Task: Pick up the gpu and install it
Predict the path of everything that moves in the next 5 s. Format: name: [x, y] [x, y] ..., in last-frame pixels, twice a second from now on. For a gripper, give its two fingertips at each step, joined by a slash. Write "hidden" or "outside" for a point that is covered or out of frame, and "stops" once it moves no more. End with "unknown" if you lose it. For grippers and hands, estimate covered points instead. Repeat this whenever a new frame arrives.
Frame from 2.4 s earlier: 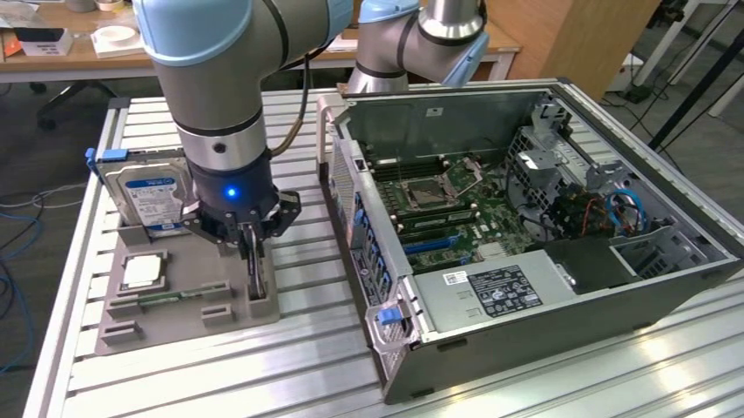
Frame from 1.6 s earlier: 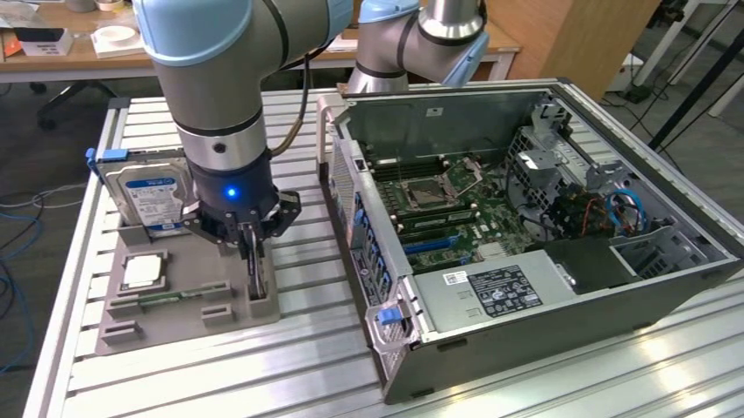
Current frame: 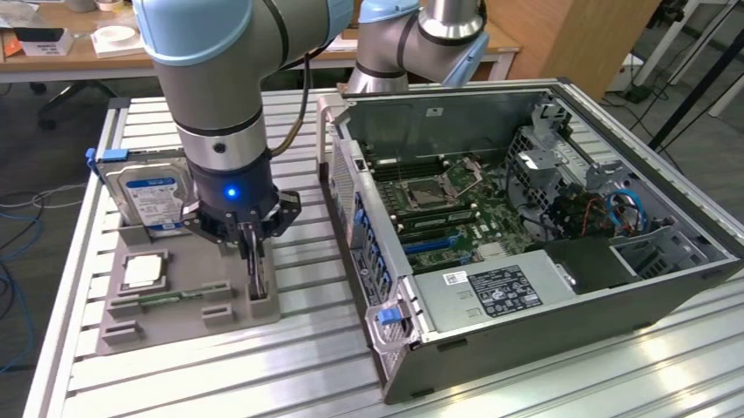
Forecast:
graphics card: [255, 260] [255, 259] [255, 257] [254, 256] [253, 254] [253, 253] [253, 251] [253, 249] stops
robot gripper: [244, 259]/[262, 257] [244, 258]/[262, 255] [243, 256]/[262, 254] [243, 255]/[261, 252] [243, 253]/[260, 251] [243, 252]/[260, 249] [243, 250]/[260, 248] [242, 248]/[260, 246] stops

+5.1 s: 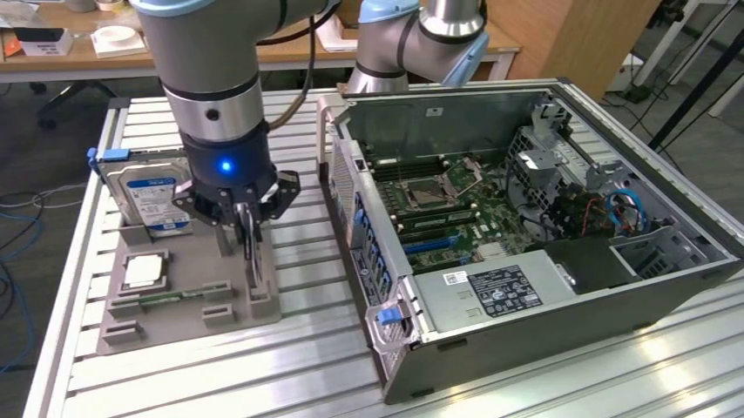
graphics card: [251, 244] [250, 242] [249, 239] [249, 235] [248, 232] [247, 230] [246, 228] [246, 225] [246, 222] stops
robot gripper: [241, 243]/[259, 240] [240, 241]/[258, 239] [239, 238]/[258, 236] [238, 234]/[257, 232] [237, 231]/[257, 229] [237, 229]/[256, 226] [236, 226]/[256, 224] [236, 224]/[255, 221] [235, 221]/[255, 219] stops

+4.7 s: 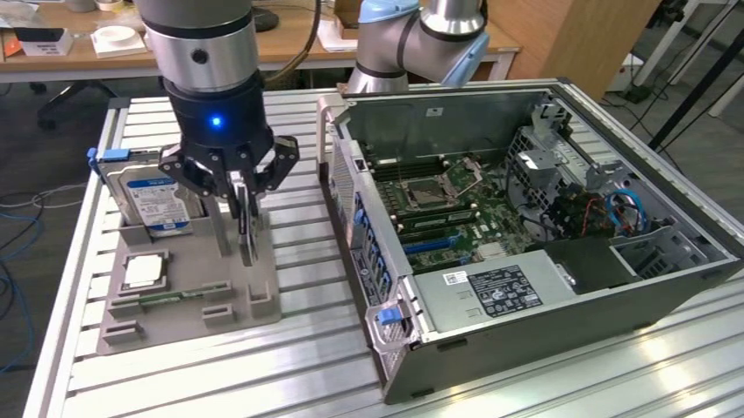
graphics card: [245, 218] [245, 216] [244, 213] [243, 210] [243, 207] [243, 205] [242, 202] [242, 199] [241, 196] stops
robot gripper: [235, 217]/[255, 215] [234, 214]/[254, 212] [234, 212]/[254, 209] [233, 209]/[254, 207] [232, 206]/[253, 204] [231, 204]/[252, 201] [231, 201]/[252, 198] [230, 197]/[252, 195] [229, 194]/[251, 192] stops

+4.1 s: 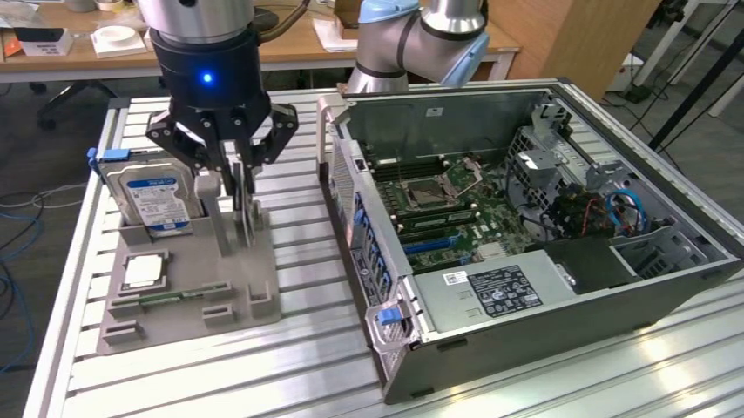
graphics card: [241, 195] [240, 192] [240, 190] [240, 187] [239, 184] [239, 181] [239, 178] [238, 175] [238, 171] [237, 168] [236, 164]
robot gripper: [229, 194]/[251, 192] [229, 191]/[251, 189] [228, 188]/[250, 186] [228, 186]/[250, 183] [228, 183]/[250, 181] [227, 180]/[249, 178] [226, 177]/[248, 175] [226, 174]/[248, 172] [225, 170]/[248, 168] [223, 167]/[247, 164] [222, 164]/[247, 161]

